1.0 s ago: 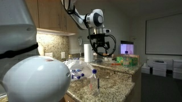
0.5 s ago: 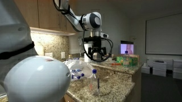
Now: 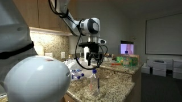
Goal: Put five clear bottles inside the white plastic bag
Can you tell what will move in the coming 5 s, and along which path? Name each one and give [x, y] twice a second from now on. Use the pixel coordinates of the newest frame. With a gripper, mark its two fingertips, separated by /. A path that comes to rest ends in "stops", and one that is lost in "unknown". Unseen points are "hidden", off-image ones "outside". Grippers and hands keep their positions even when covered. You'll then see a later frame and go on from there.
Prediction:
clear bottle with blue cap: [95, 83] [95, 83] [94, 83] [94, 83] [94, 83] [94, 83] [94, 83] [95, 74] [84, 72] [76, 70] [72, 69]
white plastic bag: [78, 70] [78, 70] [78, 70] [78, 70] [78, 70] [78, 70] [78, 70] [78, 70] [78, 70] [77, 69] [74, 68]
gripper: [98, 68]/[90, 66] [99, 72]/[93, 70] [98, 75]/[96, 74] [100, 74]/[98, 73] [99, 72]/[94, 70] [97, 73]/[92, 71] [95, 74]/[92, 73] [96, 67]/[94, 66] [88, 65]/[87, 63] [82, 65]/[82, 63] [78, 66]/[78, 64]

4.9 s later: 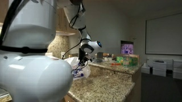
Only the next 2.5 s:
clear bottle with blue cap: [73, 69] [69, 69] stops
white plastic bag: [75, 69] [71, 68] stops
gripper: [79, 66]/[79, 63] [73, 67]/[73, 65] [74, 70]/[75, 67] [76, 72]/[77, 66] [82, 70]/[81, 64] [97, 64]/[92, 60]

